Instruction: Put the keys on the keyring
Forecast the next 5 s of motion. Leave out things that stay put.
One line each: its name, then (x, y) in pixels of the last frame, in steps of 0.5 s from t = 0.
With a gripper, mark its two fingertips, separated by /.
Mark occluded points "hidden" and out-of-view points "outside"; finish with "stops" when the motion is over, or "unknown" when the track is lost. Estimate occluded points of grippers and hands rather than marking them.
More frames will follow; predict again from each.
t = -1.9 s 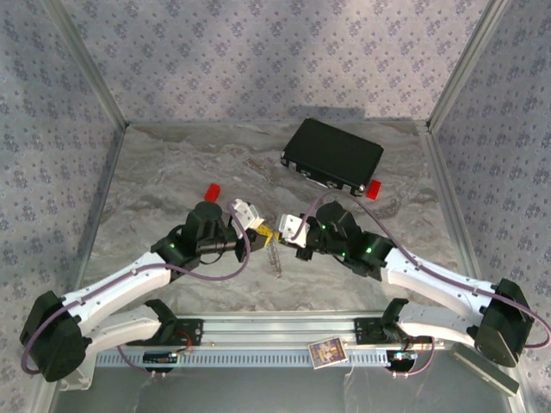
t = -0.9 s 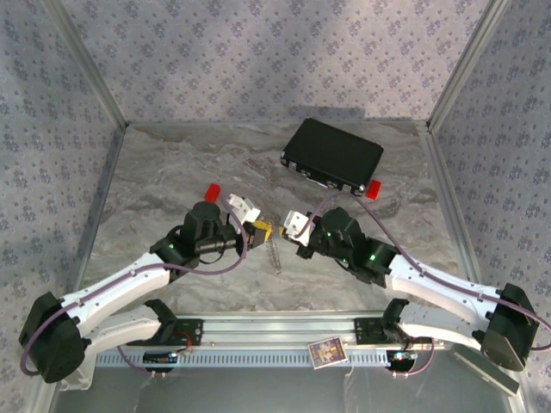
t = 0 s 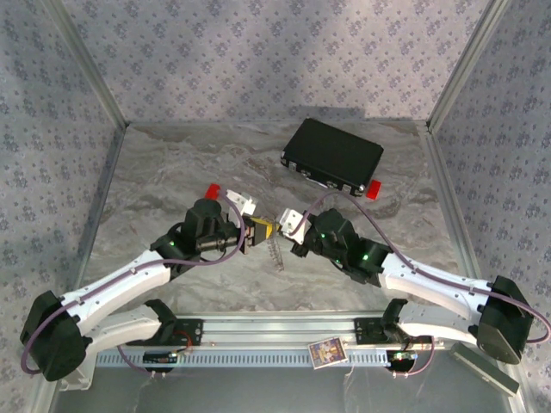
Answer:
robot's right gripper: (278, 224)/(279, 224) (278, 223)/(278, 223) (278, 223)/(278, 223) (277, 223)/(278, 223) (277, 222)/(278, 222) (277, 223)/(277, 223) (275, 225)/(275, 225) (273, 228)/(273, 227) (275, 229)/(275, 229) (275, 232)/(275, 231) (277, 240)/(282, 227)

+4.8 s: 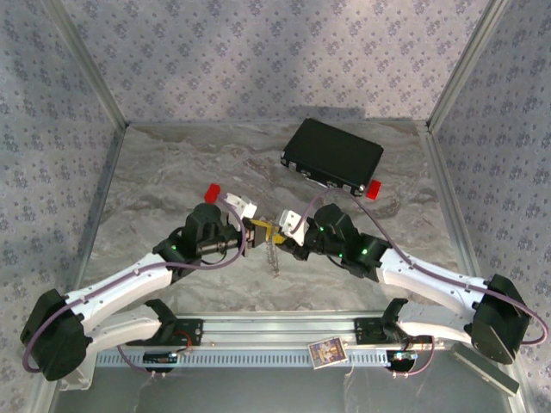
large metal keyring with small rings: (273, 248) (274, 252) (275, 255) (274, 252) (274, 253) (272, 256) (273, 258) (275, 260) stops
robot's left gripper: (271, 228)/(271, 228) (271, 233)/(271, 233) (274, 235)/(274, 235) (275, 235)/(275, 235) (276, 236)/(276, 236) (274, 240)/(274, 241) (274, 241)/(274, 241) stops
robot's right gripper: (274, 237)/(276, 230) (284, 231)/(287, 224) (277, 239)/(279, 232) (277, 237)/(278, 236) (278, 238)/(278, 237) (279, 241)/(279, 241) (279, 245)/(281, 234) (281, 251)/(284, 240) (280, 246)/(280, 245) (279, 251)/(280, 245) (282, 247)/(283, 240)

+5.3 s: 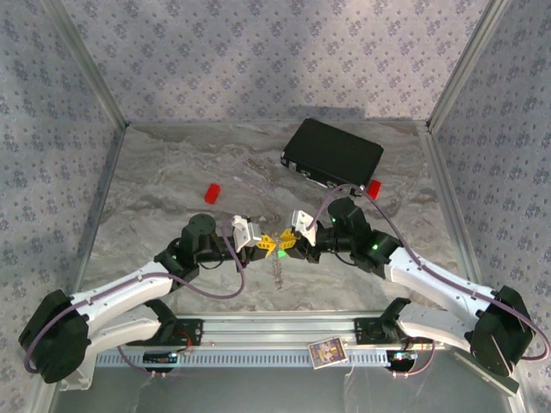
robot's right gripper: (280, 245)/(281, 239) (279, 244)/(279, 244) (280, 245)/(280, 245) (278, 248)/(278, 247) (283, 250)/(285, 238) (284, 256)/(287, 245) (283, 251)/(283, 251) (281, 252)/(281, 252) (284, 248)/(285, 242) (279, 246)/(280, 242) (281, 248)/(281, 248)

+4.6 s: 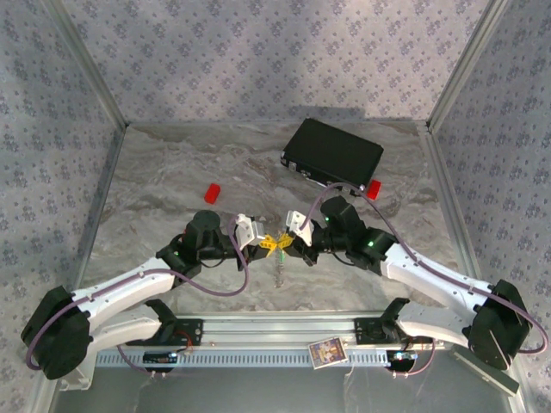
robot's right gripper: (279, 245)/(279, 244) (281, 248)/(281, 248) (278, 249)/(279, 249) (282, 250)/(284, 241) (285, 257)/(288, 245) (283, 256)/(284, 249) (284, 252)/(284, 252) (281, 253)/(281, 253) (285, 250)/(287, 245) (280, 247)/(282, 242) (279, 246)/(279, 246)

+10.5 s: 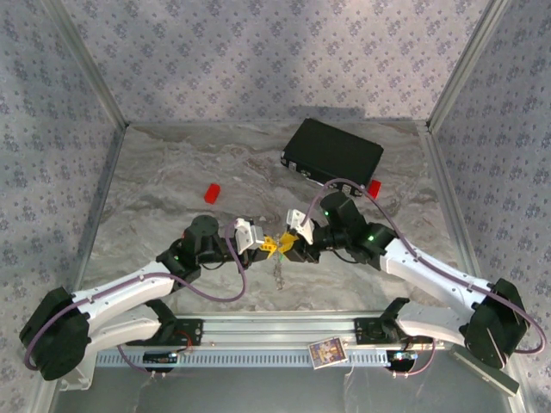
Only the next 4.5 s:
robot's right gripper: (279, 251)/(281, 243) (279, 251)/(279, 250) (278, 250)/(278, 249) (280, 253)/(281, 248) (280, 250)/(280, 250) (279, 250)/(279, 249) (283, 257)/(286, 246) (283, 251)/(283, 250) (280, 254)/(280, 254) (284, 250)/(287, 241)

